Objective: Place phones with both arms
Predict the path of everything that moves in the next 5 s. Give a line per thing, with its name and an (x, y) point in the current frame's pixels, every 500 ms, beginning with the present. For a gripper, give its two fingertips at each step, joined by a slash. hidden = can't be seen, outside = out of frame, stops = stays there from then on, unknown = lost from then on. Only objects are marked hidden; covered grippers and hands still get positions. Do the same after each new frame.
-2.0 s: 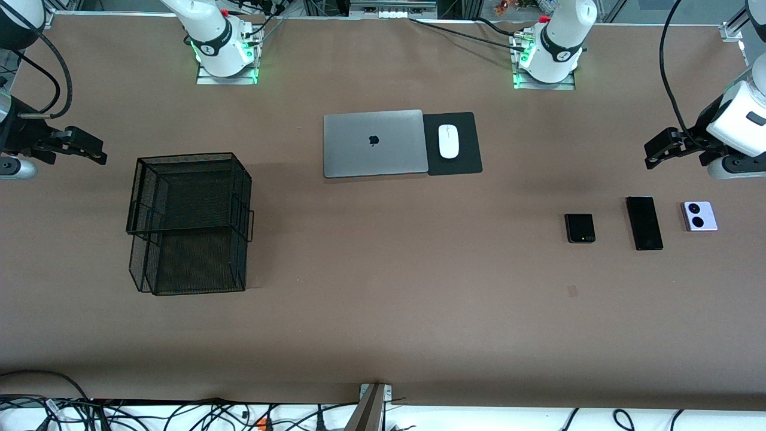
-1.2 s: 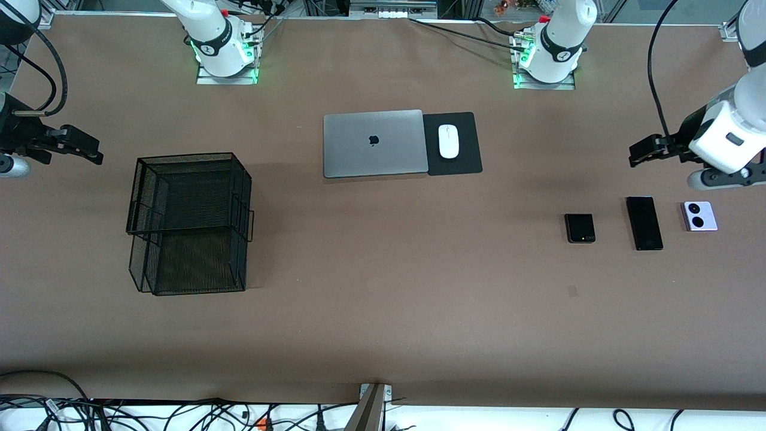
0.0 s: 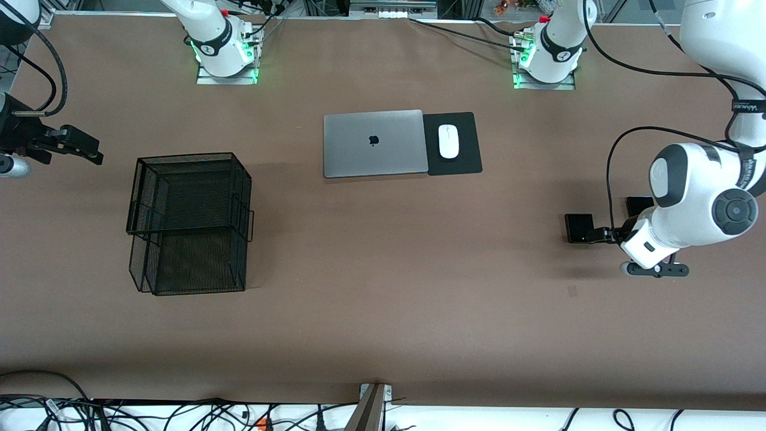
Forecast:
small square black folded phone: (579, 227) (579, 227) (579, 227) (571, 229) (557, 233) (544, 236) (461, 230) (418, 227) hidden (400, 229) (400, 229)
robot's left gripper: (591, 240)/(626, 241) (576, 231)/(608, 233) (569, 225)/(600, 226) (566, 225)/(595, 227) (567, 226)/(592, 227) (531, 232)/(558, 234) (450, 227)/(477, 231) (391, 225)/(416, 225) (386, 226)/(413, 225) (397, 236)/(428, 234) (483, 225)/(520, 221)
robot's right gripper: (52, 160)/(99, 161) (52, 160)/(99, 161) (52, 160)/(99, 161) (52, 160)/(99, 161) (54, 161)/(101, 162) (54, 162)/(101, 162) (53, 162)/(100, 162) (54, 162)/(101, 162) (56, 164)/(103, 164) (57, 165)/(104, 165) (101, 186)/(146, 183)

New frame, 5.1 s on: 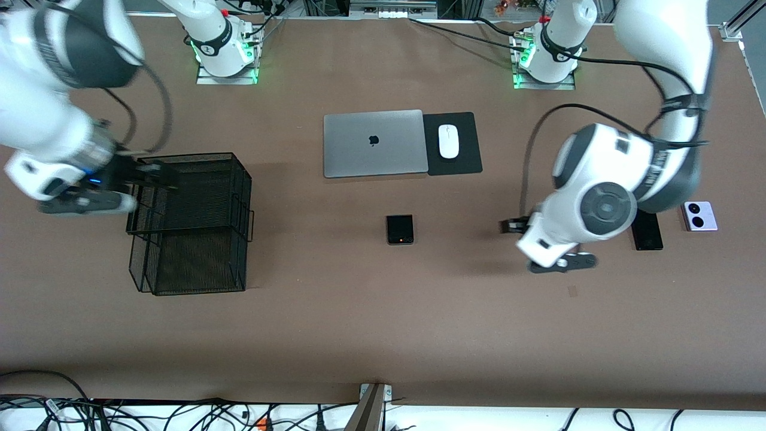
long black smartphone: (644, 223) hidden (644, 223) (644, 223) (644, 223) (644, 223) (645, 225) (645, 226) (617, 220) (577, 211) (535, 203)
robot's left gripper: (511, 227)/(550, 223) (597, 232)/(637, 233) (633, 237)/(670, 241) (649, 228)/(681, 233) (636, 224)/(666, 228) (633, 224)/(662, 228) (635, 224)/(658, 227) (632, 227)/(656, 230) (635, 220)/(662, 225) (611, 215)/(640, 221) (518, 201)/(547, 210)
robot's right gripper: (129, 193)/(173, 191) (255, 213)/(296, 214) (355, 217)/(392, 217) (380, 224)/(414, 225) (385, 233)/(417, 231) (385, 236)/(416, 234) (383, 237)/(414, 236) (386, 237)/(412, 237) (379, 230)/(405, 232) (345, 207)/(376, 208) (240, 201)/(276, 199)

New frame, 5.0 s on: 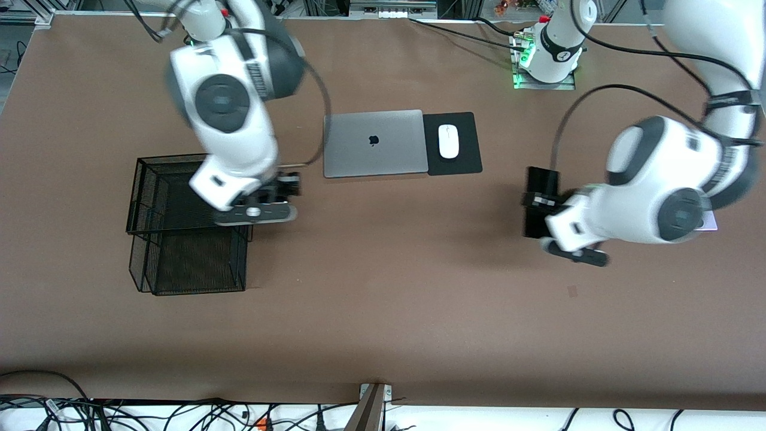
long black smartphone: (540, 202) (443, 209) (371, 207) (372, 210) stops
robot's left gripper: (524, 202)/(553, 210) (428, 209)/(456, 216) (358, 207)/(384, 210) (358, 210)/(382, 211) (358, 218)/(388, 219) (427, 218)/(462, 217) (524, 217)/(562, 218) (628, 223)/(666, 224) (688, 226)/(725, 228) (690, 223)/(721, 225) (689, 218)/(719, 219)
robot's right gripper: (246, 201)/(282, 199) (149, 192)/(182, 186) (146, 198)/(176, 195) (150, 206)/(179, 202) (124, 209)/(163, 202) (132, 202)/(174, 199) (257, 200)/(298, 196) (351, 194)/(387, 187) (353, 214)/(384, 203) (351, 219)/(380, 207) (356, 220)/(384, 208)

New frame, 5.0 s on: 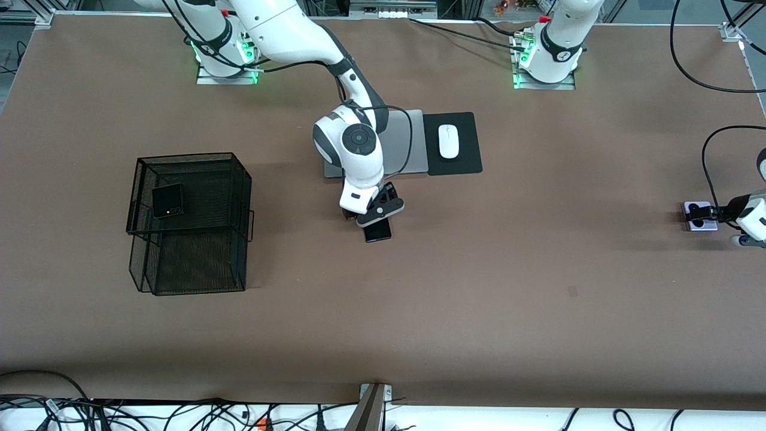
long black smartphone: (373, 214) (374, 215) (370, 207) (365, 196) (273, 196) (185, 185) (190, 187) (200, 190) (207, 193) stops
lavender folded phone: (699, 215) (699, 215) (704, 222) (709, 230) (654, 239) (513, 229) hidden hidden hidden hidden hidden
robot's left gripper: (689, 217)/(719, 218) (685, 212)/(713, 213) (684, 215)/(709, 217) (694, 222)/(724, 228) (644, 228)/(675, 238) (501, 221)/(530, 230) (388, 213)/(415, 216) (367, 212)/(392, 215) (365, 219)/(395, 223) (425, 215)/(460, 215) (514, 197)/(559, 200)
robot's right gripper: (357, 220)/(385, 208) (359, 219)/(386, 208) (362, 217)/(385, 208) (350, 193)/(379, 184) (253, 193)/(288, 186) (167, 187)/(200, 183) (181, 186)/(211, 184) (186, 190)/(215, 188) (192, 193)/(223, 191) (181, 190)/(217, 187) (177, 186)/(217, 183)

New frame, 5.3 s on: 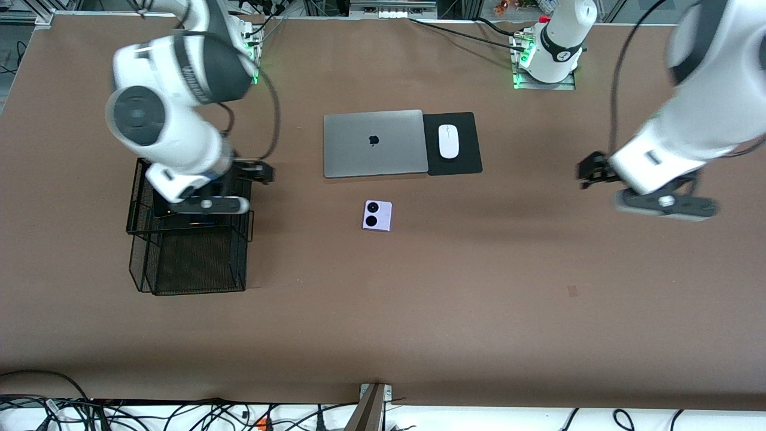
lavender folded phone: (377, 215) (377, 215) (377, 215) (377, 215) (377, 215) hidden hidden hidden hidden (373, 186) (290, 199)
robot's left gripper: (586, 184)/(636, 191) (633, 153)/(684, 158) (628, 147)/(679, 152) (625, 145)/(675, 149) stops
robot's right gripper: (223, 180)/(264, 181) (328, 183)/(365, 193) (364, 196)/(397, 207) (362, 207)/(392, 217) (362, 215)/(392, 224) (361, 217)/(391, 223) (360, 219)/(390, 224) (364, 222)/(390, 226) (364, 217)/(391, 222) (358, 188)/(389, 193) (269, 198)/(305, 197)

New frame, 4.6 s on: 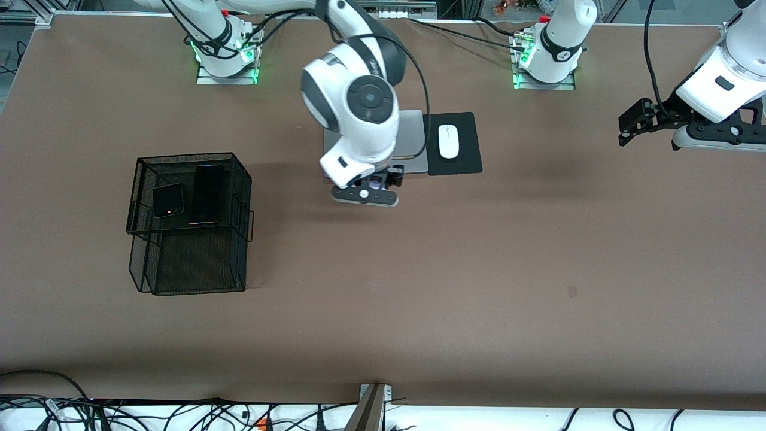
lavender folded phone: (373, 186) (261, 202) (171, 229) (157, 253) (177, 261) (186, 263) stops
robot's right gripper: (352, 184)/(384, 188) (241, 206)/(278, 202) (133, 242)/(170, 232) (150, 272)/(183, 264) (164, 275)/(194, 270) (171, 270)/(202, 266) (157, 272)/(192, 267) (119, 242)/(159, 236) (108, 206)/(152, 201) (71, 172)/(115, 171) (45, 162)/(92, 164)

